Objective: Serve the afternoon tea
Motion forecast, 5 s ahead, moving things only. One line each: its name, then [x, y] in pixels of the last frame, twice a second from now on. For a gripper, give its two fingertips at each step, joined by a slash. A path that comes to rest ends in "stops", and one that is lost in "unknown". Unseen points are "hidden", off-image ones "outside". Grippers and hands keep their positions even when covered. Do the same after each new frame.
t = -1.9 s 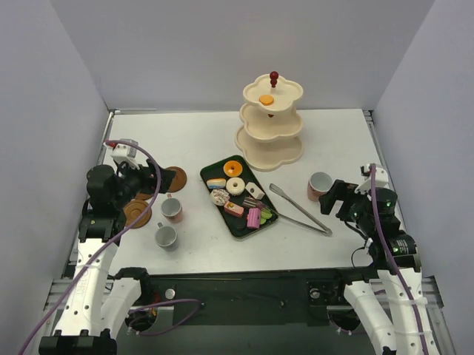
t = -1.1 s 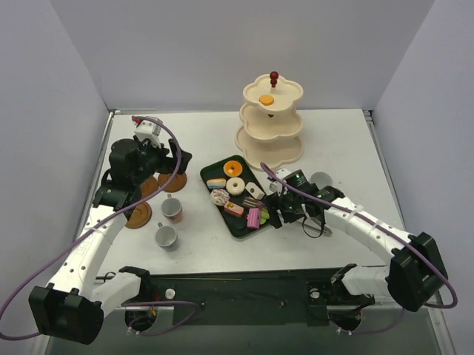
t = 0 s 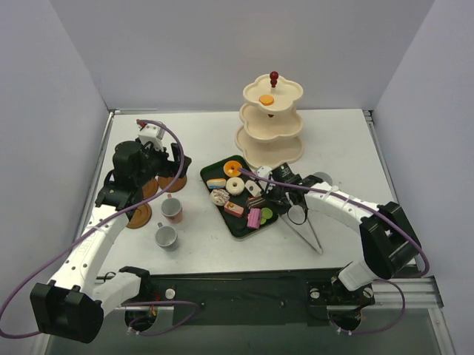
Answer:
metal tongs: [298, 222] [298, 222] [280, 234] [276, 237] [276, 237] [276, 237] [273, 237] [270, 239] [279, 232] [279, 232] [276, 236]
right gripper: [273, 207]/[264, 193] [282, 209]/[270, 188] [255, 225]/[257, 212] [242, 239]/[228, 219] [260, 245]/[247, 220] [266, 247]/[256, 220] [264, 253]/[271, 236] [263, 249]/[274, 237] [272, 239]/[284, 229] [273, 242]/[284, 231] [270, 245]/[282, 234]

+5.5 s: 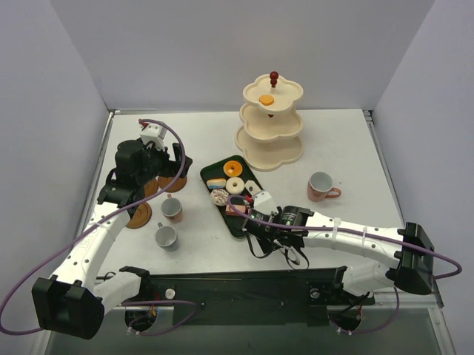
metal tongs: [273, 240] [270, 241] [270, 242] [270, 242] [272, 238] [286, 206] [295, 170] [294, 157] [289, 147] [287, 145] [293, 151]
pink cake slice: hidden hidden hidden hidden [252, 209] [266, 174] [278, 138] [276, 129] [273, 125] hidden hidden
right gripper: [265, 248]/[278, 237] [263, 250]/[277, 238] [262, 251]/[276, 239] [262, 251]/[276, 239] [265, 246]/[278, 235] [280, 216]/[293, 208] [291, 179]/[302, 173] [287, 163]/[300, 158] [282, 156]/[295, 150] [278, 155]/[292, 148] [282, 160]/[298, 153]

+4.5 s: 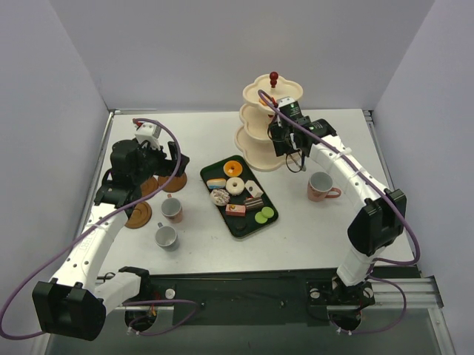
metal tongs: [287, 145] [293, 152] [298, 165] [301, 180] [296, 206] [290, 217] [286, 225] [288, 223] [291, 223] [297, 204] [302, 168]
pink cake slice: hidden hidden [275, 169] [286, 200] [287, 200] hidden hidden hidden hidden hidden [289, 131]
right gripper: [278, 155]/[292, 148] [282, 160]/[298, 153] [287, 172]/[304, 165] [288, 188]/[306, 182] [288, 217]/[304, 210] [282, 227]/[300, 219] [278, 231]/[296, 225] [281, 231]/[296, 225] [285, 231]/[299, 226] [291, 213]/[304, 207] [297, 177]/[310, 172]

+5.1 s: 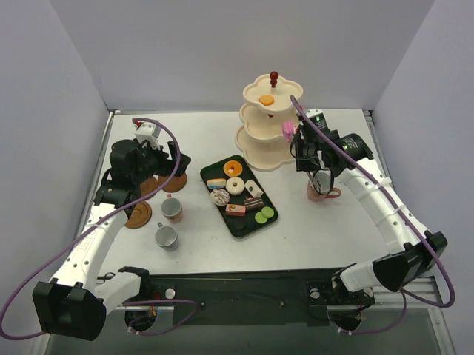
metal tongs: [304, 161] [302, 147] [299, 149] [300, 169] [280, 215] [278, 214] [276, 210] [274, 206] [277, 197] [280, 186] [289, 161]
white cake slice: [253, 189] [253, 189] [253, 189] [253, 189] [253, 189] [253, 189] [253, 189] [253, 189] [253, 176] [253, 161] [263, 130]
right gripper: [298, 170]/[311, 165] [296, 154]/[308, 149] [290, 155]/[306, 149] [294, 176]/[309, 169] [275, 228]/[287, 215] [272, 228]/[286, 214] [267, 217]/[281, 207] [266, 210]/[278, 202] [272, 205]/[284, 196] [279, 199]/[290, 190] [286, 175]/[298, 166]

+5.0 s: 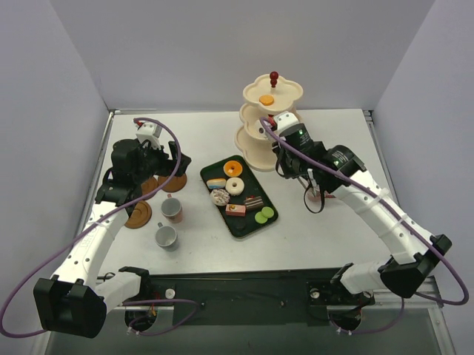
metal tongs: [289, 161] [288, 152] [284, 147] [283, 146] [283, 148] [280, 180] [275, 206] [267, 217] [263, 222] [262, 222] [266, 213]
red layered cake slice: [236, 210] [236, 210] [236, 210] [236, 210] [236, 210] [236, 210] [236, 210] [236, 210] [235, 210] [234, 209] [237, 195]
right gripper: [286, 175]/[298, 166] [285, 164]/[297, 155] [280, 159]/[292, 149] [277, 158]/[291, 147] [276, 162]/[292, 150] [275, 194]/[288, 181] [272, 220]/[283, 204] [267, 232]/[274, 214] [264, 236]/[270, 219] [263, 234]/[269, 220] [268, 225]/[275, 213]

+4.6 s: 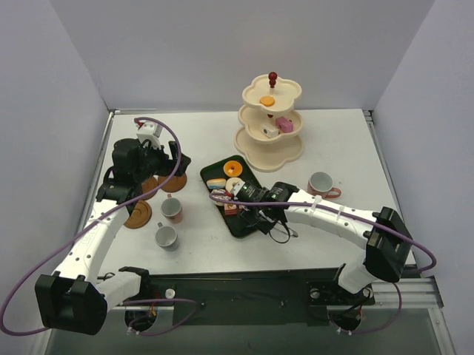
metal tongs: [262, 223] [267, 210] [272, 198] [276, 162] [270, 148] [268, 140] [267, 138] [267, 138] [263, 146] [265, 174] [274, 200]
red layered cake slice: [234, 209] [238, 190] [242, 172] [251, 133] hidden hidden hidden hidden [256, 119] stops
left gripper: [191, 158]/[173, 141] [191, 158]/[172, 141] [190, 158]/[172, 141] [188, 158]/[169, 140] [185, 157]/[165, 139] [182, 156]/[163, 139] [181, 155]/[162, 138] [181, 155]/[161, 138] [181, 155]/[161, 138] [182, 156]/[162, 139] [186, 157]/[166, 140]
right gripper: [263, 234]/[269, 220] [270, 222]/[277, 210] [276, 211]/[284, 201] [276, 179]/[287, 168] [268, 161]/[279, 152] [264, 152]/[275, 143] [262, 150]/[274, 141] [261, 151]/[274, 141] [258, 160]/[271, 149] [262, 190]/[277, 179] [271, 212]/[280, 192]

